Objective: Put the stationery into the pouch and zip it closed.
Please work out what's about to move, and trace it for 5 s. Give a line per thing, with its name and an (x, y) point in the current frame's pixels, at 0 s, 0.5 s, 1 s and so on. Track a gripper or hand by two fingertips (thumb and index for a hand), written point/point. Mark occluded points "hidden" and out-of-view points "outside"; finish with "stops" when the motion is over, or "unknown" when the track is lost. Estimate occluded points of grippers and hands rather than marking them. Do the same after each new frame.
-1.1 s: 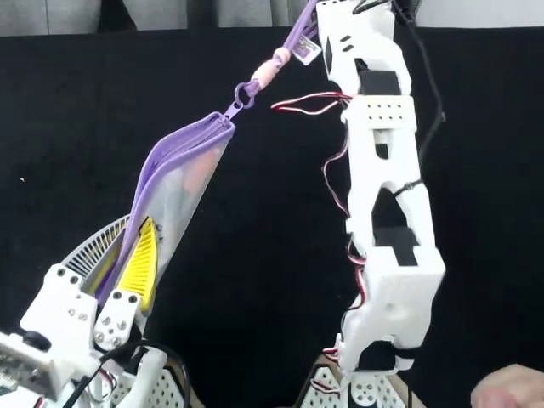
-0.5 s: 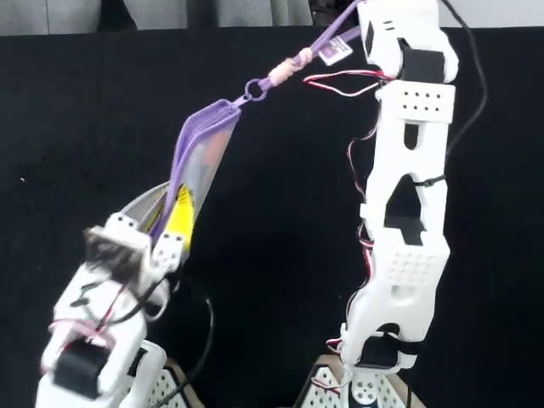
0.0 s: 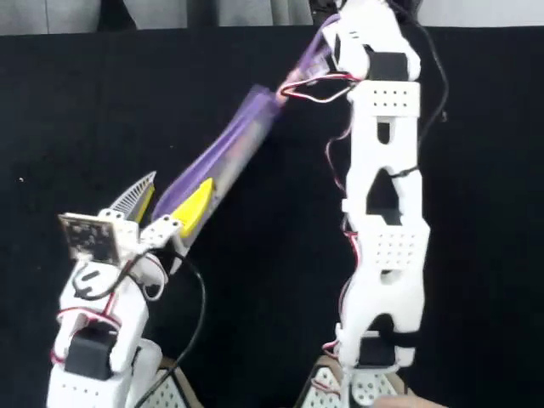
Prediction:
purple-trimmed clear pouch: (215, 174) (258, 212) stops
green and white glue stick: (221, 180) (242, 220) (279, 235) (279, 235) (274, 234) (257, 227) stops
orange-capped pen: (231, 161) (245, 187) (256, 195) stops
cream pen: (221, 180) (225, 195) stops
left gripper: (156, 172)/(212, 178) (111, 167)/(178, 166) (96, 168)/(162, 162) (70, 181)/(78, 181) (64, 258)/(71, 258) (70, 273)/(78, 272) (92, 269)/(100, 268) (119, 260)/(127, 260) (124, 267)/(131, 267) (123, 271)/(130, 271) (123, 272)/(130, 272)
right gripper: (337, 16)/(345, 15) (315, 45)/(332, 41) (320, 48)/(355, 39) outside (460, 57)/(470, 56) (429, 174)/(439, 174) (399, 211)/(408, 210) (369, 227)/(377, 226) (358, 250)/(365, 248) (358, 257)/(365, 255) (358, 258)/(365, 256)
human hand: (374, 404)/(387, 406) (289, 395)/(321, 364) outside outside outside outside outside outside outside outside outside

